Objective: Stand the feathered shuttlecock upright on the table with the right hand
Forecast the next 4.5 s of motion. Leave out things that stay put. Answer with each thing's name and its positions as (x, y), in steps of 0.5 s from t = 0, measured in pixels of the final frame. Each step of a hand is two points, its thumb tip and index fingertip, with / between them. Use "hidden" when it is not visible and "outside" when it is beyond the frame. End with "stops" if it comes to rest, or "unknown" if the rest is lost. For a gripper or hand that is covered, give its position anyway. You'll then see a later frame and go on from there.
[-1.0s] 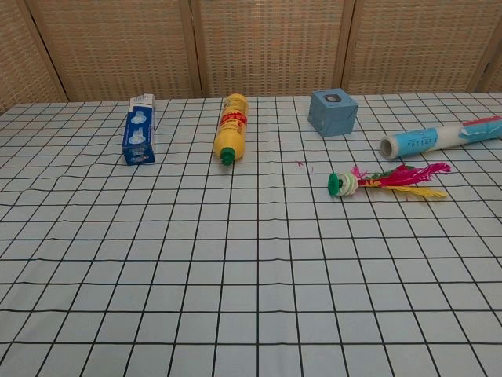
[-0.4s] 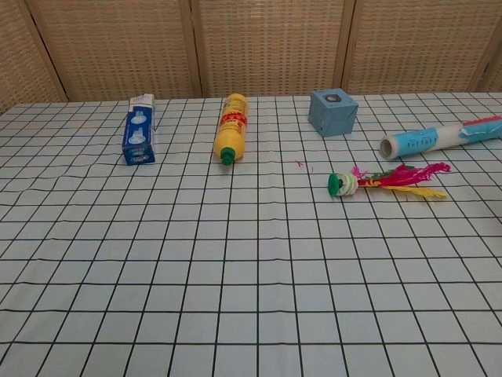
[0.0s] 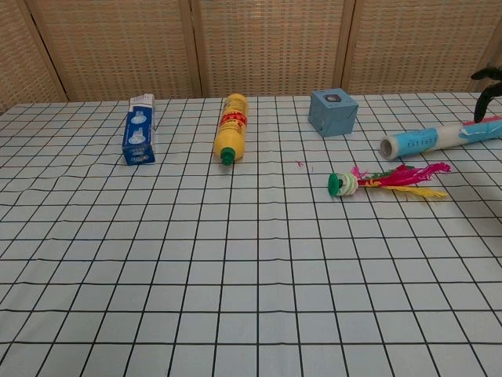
colorful feathered shuttlecock: (386, 181) (386, 181) (386, 181) (386, 181) (386, 163) (412, 137) (396, 148) (413, 163) (413, 167) (412, 168)
right robot hand: (500, 140)/(477, 122) (443, 174)/(431, 159) (434, 176)/(430, 167) (430, 170)/(431, 164) (424, 142)/(427, 137) (425, 99)/(428, 92) (419, 113)/(421, 106) (415, 134)/(418, 127) (428, 167)/(358, 87) outside

